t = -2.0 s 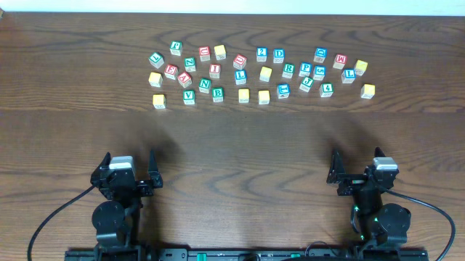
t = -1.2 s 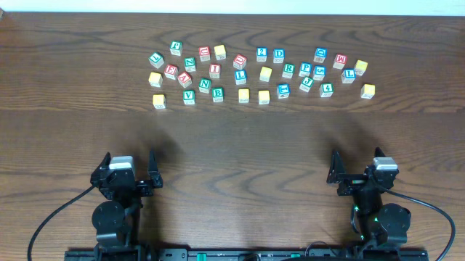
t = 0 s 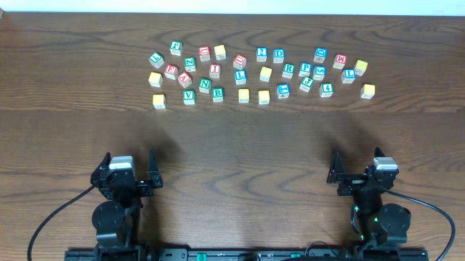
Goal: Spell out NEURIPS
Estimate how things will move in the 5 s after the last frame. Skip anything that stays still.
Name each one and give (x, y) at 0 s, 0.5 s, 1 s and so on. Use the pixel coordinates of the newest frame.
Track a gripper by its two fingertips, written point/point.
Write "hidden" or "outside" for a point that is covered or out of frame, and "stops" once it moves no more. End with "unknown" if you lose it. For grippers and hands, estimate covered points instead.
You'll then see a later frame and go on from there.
robot's left gripper: (110, 152)/(150, 151) (110, 152)/(150, 151) (110, 152)/(150, 151) (110, 152)/(150, 151) (110, 152)/(150, 151) (110, 151)/(150, 151) (105, 137)/(146, 137) (99, 108)/(142, 109) (98, 82)/(141, 83) (122, 81)/(158, 81) (122, 81)/(158, 81)
robot's right gripper: (336, 149)/(374, 148) (336, 149)/(374, 148) (336, 149)/(374, 148) (336, 149)/(374, 148) (336, 149)/(375, 148) (338, 146)/(379, 144) (341, 142)/(384, 139) (338, 115)/(380, 109) (333, 90)/(373, 87) (326, 83)/(362, 79) (316, 78)/(349, 74)

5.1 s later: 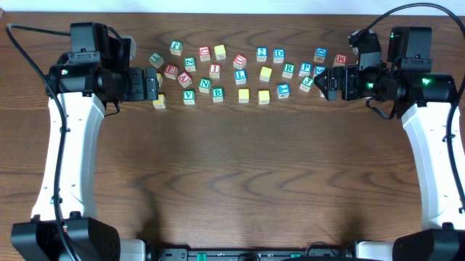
robot's right gripper: (316, 78)/(349, 74) (309, 80)/(341, 73) (289, 80)/(314, 74) (282, 78)/(310, 75) (287, 78)/(315, 76) (288, 84)/(316, 84) (244, 62)/(271, 56) (192, 57)/(216, 51) (197, 71)/(213, 69) (200, 76)/(214, 76) (200, 77)/(213, 77)

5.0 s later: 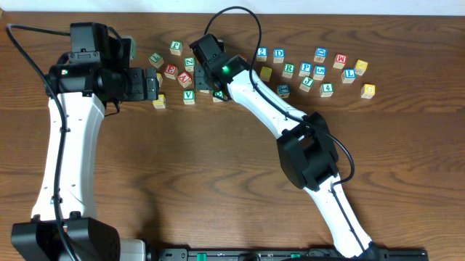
green N letter block: (205, 86) hidden hidden hidden hidden hidden (241, 111) (244, 128) (242, 139) (239, 140) (236, 141)
robot's right gripper: (200, 77)/(213, 77) (201, 81)/(213, 81) (203, 81)/(211, 81) (204, 82)/(212, 81) (205, 82)/(211, 81) (207, 72)/(214, 71) (231, 90)/(238, 89) (240, 126)/(246, 125) (237, 135)/(243, 135) (236, 131)/(242, 130) (230, 134)/(236, 133)

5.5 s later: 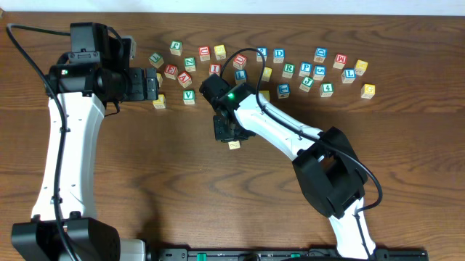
robot's right gripper: (229, 137)/(236, 136) (228, 137)/(238, 136) (229, 138)/(239, 137) (229, 138)/(238, 137) (228, 137)/(238, 137) (222, 134)/(241, 134) (236, 94)/(261, 94) (267, 73)/(294, 76) stops

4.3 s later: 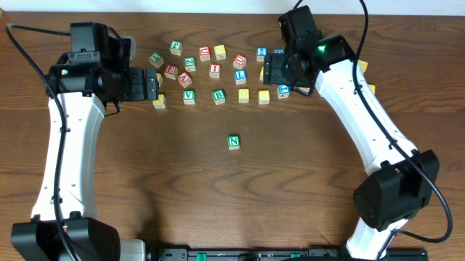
robot's right gripper: (267, 74)/(295, 76) (267, 74)/(295, 76) (261, 71)/(290, 72) (256, 71)/(289, 71) (255, 70)/(288, 71) (255, 70)/(288, 71) (255, 72)/(289, 72) (253, 74)/(289, 72) (226, 69)/(261, 64) (227, 69)/(262, 63) (260, 57)/(294, 58)

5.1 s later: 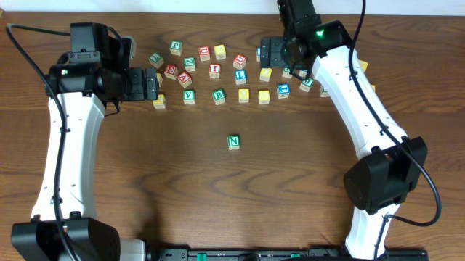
robot's left gripper: (123, 81)/(158, 81) (123, 81)/(158, 81) (123, 81)/(158, 81) (123, 81)/(158, 81) (123, 81)/(158, 81) (123, 81)/(158, 81) (123, 81)/(158, 81) (123, 81)/(158, 81) (123, 81)/(158, 81) (124, 82)/(159, 80) (131, 74)/(166, 71)
robot's right gripper: (264, 56)/(298, 58) (261, 57)/(292, 59) (259, 62)/(291, 63) (262, 67)/(292, 67) (264, 70)/(292, 70) (262, 69)/(293, 69) (263, 71)/(294, 71) (262, 73)/(295, 71) (261, 74)/(295, 72) (262, 77)/(295, 75) (269, 76)/(304, 76)

